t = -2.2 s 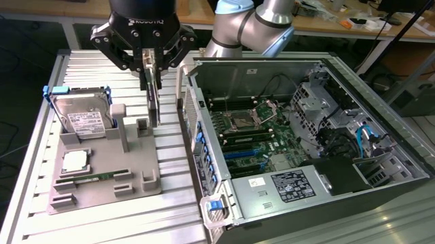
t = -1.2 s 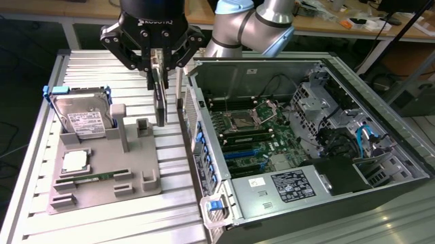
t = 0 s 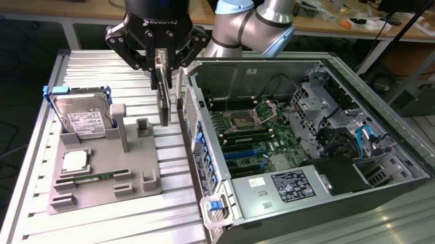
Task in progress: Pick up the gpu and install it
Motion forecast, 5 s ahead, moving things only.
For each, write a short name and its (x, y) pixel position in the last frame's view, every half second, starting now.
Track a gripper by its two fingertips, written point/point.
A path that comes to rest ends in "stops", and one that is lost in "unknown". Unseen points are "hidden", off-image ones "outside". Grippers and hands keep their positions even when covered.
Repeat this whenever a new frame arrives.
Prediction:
graphics card: (162, 89) (165, 89) (166, 89) (167, 88) (168, 88) (169, 88) stops
gripper: (167, 85)/(157, 86) (169, 85)/(159, 85) (170, 85)/(160, 85) (172, 84)/(161, 85) (172, 84)/(162, 85) (173, 84)/(163, 85) stops

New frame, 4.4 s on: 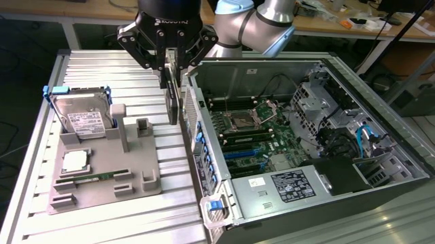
graphics card: (172, 87) (172, 87) (173, 87) (173, 87) (174, 87) (175, 87) (175, 87) (177, 86) (178, 85) stops
gripper: (175, 84)/(165, 85) (176, 84)/(166, 84) (176, 84)/(166, 84) (177, 84)/(167, 84) (177, 84)/(167, 84) (178, 84)/(168, 84) (178, 82)/(168, 83) (181, 82)/(170, 83) stops

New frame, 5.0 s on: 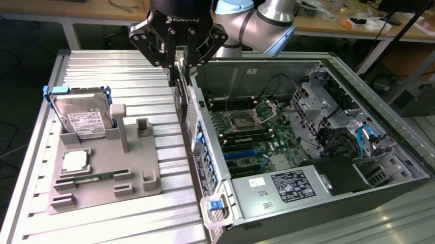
graphics card: (181, 85) (182, 85) (182, 85) (183, 85) (184, 85) (185, 85) (186, 85) (187, 85) (189, 84) (190, 84) (192, 84)
gripper: (184, 82)/(173, 83) (184, 82)/(174, 83) (185, 82)/(175, 83) (186, 82)/(175, 83) (187, 82)/(177, 82) (187, 82)/(177, 82) (188, 81)/(178, 82) (188, 81)/(178, 81) (191, 81)/(181, 81) (193, 80)/(183, 81) (194, 80)/(185, 81)

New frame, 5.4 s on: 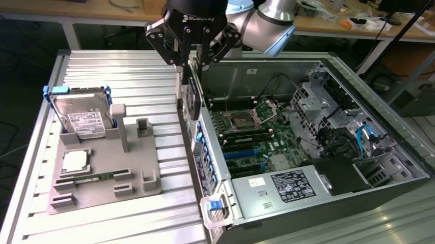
graphics card: (194, 84) (195, 84) (196, 84) (198, 84) (201, 84) (204, 84) (206, 83) (209, 83) (211, 83) (214, 83) (216, 83)
gripper: (196, 80)/(186, 81) (197, 80)/(187, 81) (198, 80)/(188, 80) (200, 79)/(190, 80) (203, 79)/(193, 80) (206, 79)/(196, 80) (208, 79)/(198, 80) (210, 79)/(201, 79) (213, 78)/(204, 79) (215, 78)/(206, 79) (217, 78)/(208, 79)

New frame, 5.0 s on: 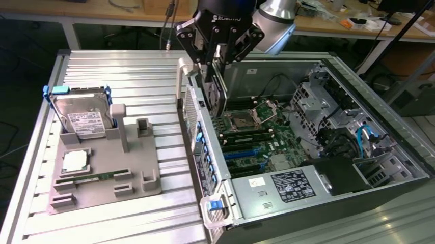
graphics card: (216, 83) (220, 82) (223, 82) (226, 82) (229, 82) (232, 82) (236, 82) (241, 82) (244, 81) (247, 81) (249, 81)
gripper: (217, 78)/(208, 79) (220, 78)/(211, 78) (224, 78)/(215, 78) (227, 77)/(218, 78) (230, 77)/(221, 78) (233, 77)/(224, 78) (237, 77)/(228, 77) (242, 77)/(233, 77) (245, 77)/(236, 77) (247, 77)/(239, 77) (249, 76)/(241, 77)

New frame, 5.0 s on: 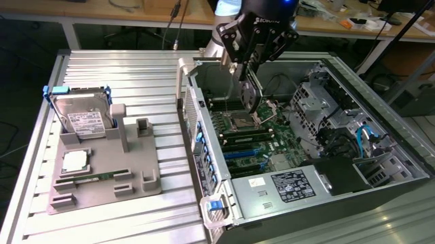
graphics card: (249, 81) (251, 81) (253, 81) (255, 81) (258, 80) (262, 80) (267, 80) (271, 80) (275, 80) stops
gripper: (249, 76)/(241, 77) (251, 76)/(243, 77) (253, 76)/(244, 77) (255, 76)/(247, 77) (260, 76)/(252, 77) (264, 76)/(256, 76) (268, 76)/(260, 76) (273, 76)/(265, 76) (278, 75)/(270, 76) stops

